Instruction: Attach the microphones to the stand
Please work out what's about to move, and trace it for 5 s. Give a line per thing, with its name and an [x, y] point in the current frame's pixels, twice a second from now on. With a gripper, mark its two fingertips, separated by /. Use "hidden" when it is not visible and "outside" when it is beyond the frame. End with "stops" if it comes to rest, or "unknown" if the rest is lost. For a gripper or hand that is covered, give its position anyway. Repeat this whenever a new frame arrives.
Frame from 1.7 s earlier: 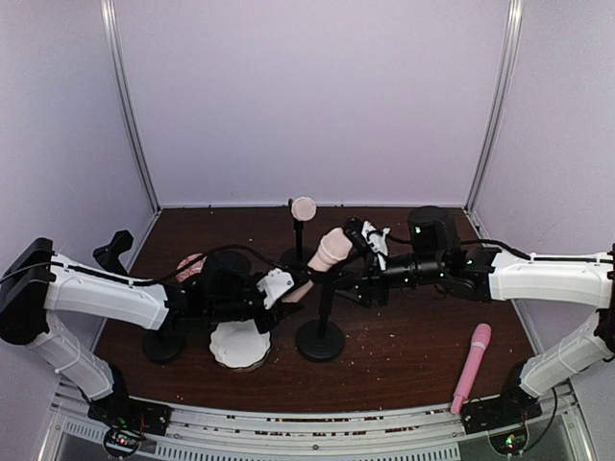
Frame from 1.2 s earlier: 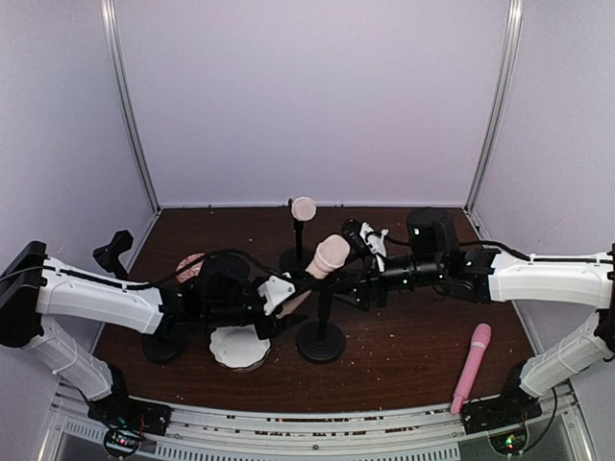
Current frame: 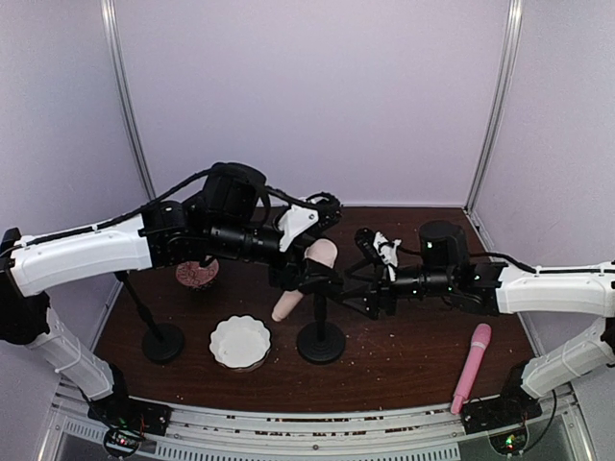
beige microphone: [306, 277] [305, 278] [305, 278] [307, 278] [308, 278] [311, 277] [314, 275] [316, 275] [317, 276] [323, 271] [341, 227]
black microphone stand: [320, 321] [321, 321] [321, 322] [322, 323] [322, 324] [323, 324] [323, 324] [323, 324] [323, 324] [327, 320] [346, 271]
robot's left gripper: [330, 246]/[336, 276] [328, 248]/[331, 273] [332, 248]/[334, 271] [332, 248]/[334, 271] [332, 247]/[334, 270] [343, 247]/[343, 269] [347, 246]/[347, 268] [330, 236]/[331, 274] [321, 267]/[320, 302] [324, 278]/[323, 296] [343, 221]/[352, 234]
robot's right gripper: [337, 299]/[345, 273] [331, 304]/[337, 280] [328, 294]/[333, 272] [329, 296]/[333, 274] [332, 294]/[334, 281] [332, 295]/[334, 282] [331, 300]/[336, 277] [341, 294]/[350, 265] [365, 304]/[375, 275] [362, 312]/[372, 284] [385, 299]/[404, 281]

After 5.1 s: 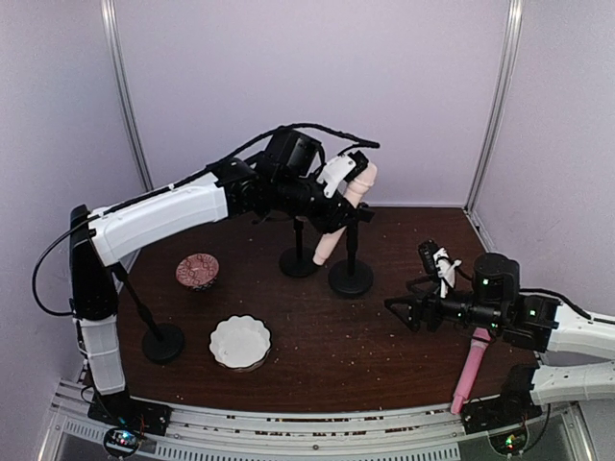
beige microphone: [346, 211] [356, 198] [357, 207] stops
black microphone stand: [352, 253] [359, 231] [358, 239] [358, 242] stops
robot's left gripper: [346, 207]/[357, 219] [352, 192]/[367, 199] [352, 202]/[367, 209] [353, 191]/[374, 201] [331, 160]/[357, 174] [225, 194]/[254, 212] [152, 221]/[182, 238] [132, 227]/[156, 242] [124, 218]/[152, 237] [124, 226]/[145, 241] [133, 242]/[143, 248]
robot's right gripper: [386, 303]/[406, 286] [395, 303]/[414, 284] [395, 306]/[414, 288] [395, 307]/[414, 288] [395, 306]/[414, 288] [386, 311]/[408, 294] [380, 311]/[401, 296] [378, 314]/[398, 298] [375, 318]/[395, 302] [373, 320]/[393, 304] [372, 323]/[392, 307]

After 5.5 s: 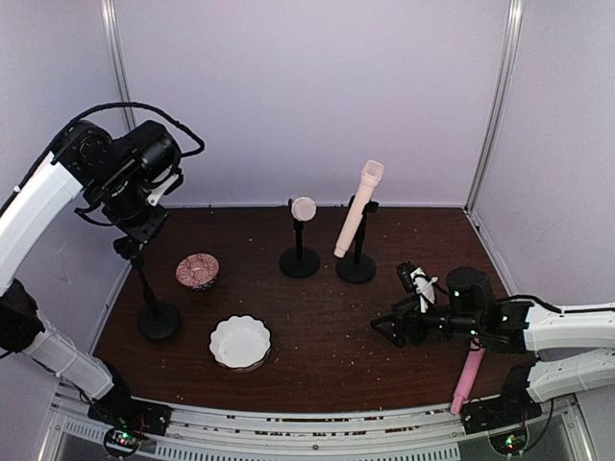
black telescopic microphone stand: [147, 288] [180, 268] [213, 248] [282, 276] [325, 292] [335, 293] [344, 289] stops
robot's left gripper: [147, 231]/[153, 235] [154, 199]/[160, 202] [200, 181]/[205, 186] [289, 220]/[293, 226] [345, 234]/[348, 241] [351, 239]/[354, 246] [356, 204]/[370, 239] [294, 210]/[317, 246] [277, 262]/[299, 283] [280, 270]/[300, 288] [282, 272]/[301, 289]
robot's right gripper: [372, 324]/[391, 309] [371, 326]/[391, 309] [373, 326]/[392, 310] [383, 309]/[412, 290] [396, 299]/[426, 281] [394, 300]/[423, 283] [390, 305]/[415, 287] [381, 308]/[398, 291] [349, 316]/[366, 296] [340, 306]/[357, 287] [337, 295]/[346, 285]

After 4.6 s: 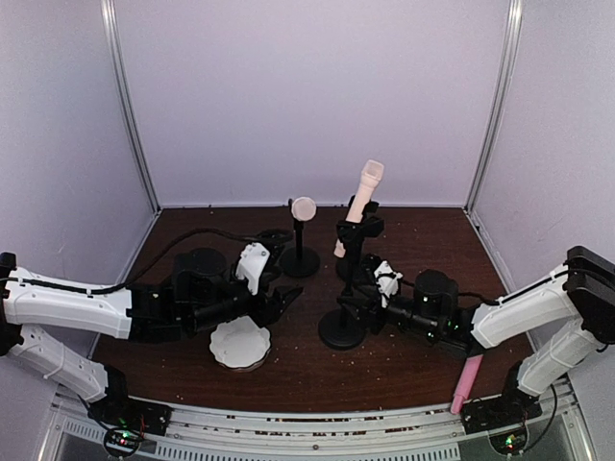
black telescopic microphone stand: [348, 287] [347, 286] [346, 285] [349, 284] [351, 281] [354, 278] [358, 274] [358, 273] [351, 276] [345, 287] [347, 276]
robot's left gripper: [282, 271]/[301, 289] [282, 272]/[302, 289] [284, 275]/[303, 293] [293, 282]/[310, 300] [316, 296]/[332, 313] [321, 290]/[337, 305] [336, 289]/[349, 305] [342, 300]/[350, 310] [345, 310]/[348, 315] [346, 334]/[347, 341] [347, 304]/[354, 319]
robot's right gripper: [338, 299]/[352, 284] [333, 296]/[345, 283] [338, 298]/[349, 287] [342, 295]/[348, 290] [342, 290]/[349, 285] [345, 290]/[352, 285] [347, 286]/[354, 281] [346, 286]/[354, 281] [340, 293]/[346, 287] [334, 317]/[336, 309] [333, 296]/[336, 289]

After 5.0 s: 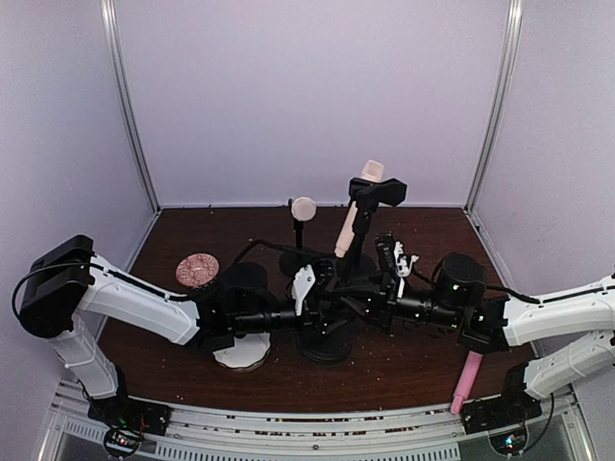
black telescopic microphone stand: [348, 274] [344, 279] [337, 277] [329, 272] [328, 274] [328, 276] [329, 278] [331, 287] [330, 297] [329, 306] [328, 314]
robot's left gripper: [348, 302]/[353, 316] [347, 316]/[349, 323] [340, 316]/[342, 322] [330, 305]/[334, 311] [328, 307]/[332, 312] [330, 310]/[333, 316] [332, 314]/[335, 320] [335, 325]/[337, 331] [340, 341]/[340, 347] [341, 323]/[343, 330] [343, 329]/[344, 334]
robot's right gripper: [334, 293]/[337, 286] [331, 302]/[333, 294] [338, 314]/[341, 293] [317, 284]/[336, 273] [320, 290]/[338, 282] [321, 291]/[329, 286] [321, 293]/[329, 288] [322, 305]/[326, 299] [337, 317]/[340, 303] [356, 317]/[363, 301] [360, 289]/[369, 270]

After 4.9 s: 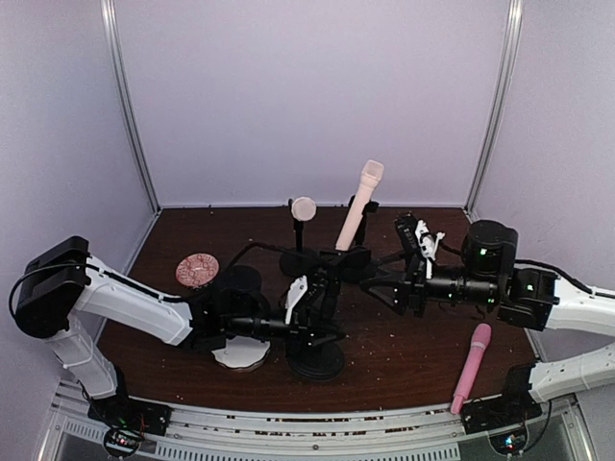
black telescopic microphone stand: [328, 314] [333, 317] [334, 317] [341, 306] [344, 299] [339, 300] [337, 301] [336, 301] [336, 304] [342, 311] [349, 313]
robot's left gripper: [342, 328]/[343, 334] [352, 334]/[351, 340] [352, 334]/[351, 340] [345, 310]/[348, 324] [345, 311]/[347, 317] [336, 309]/[339, 314] [339, 314]/[341, 319] [338, 313]/[340, 318] [337, 316]/[339, 321] [348, 327]/[347, 333] [353, 328]/[353, 334]
robot's right gripper: [361, 286]/[371, 267] [341, 312]/[345, 291] [330, 316]/[331, 307] [337, 303]/[339, 296] [338, 297]/[341, 291] [346, 301]/[351, 283] [335, 306]/[348, 283] [333, 310]/[343, 286] [359, 300]/[364, 280] [349, 313]/[349, 291] [347, 314]/[345, 299]

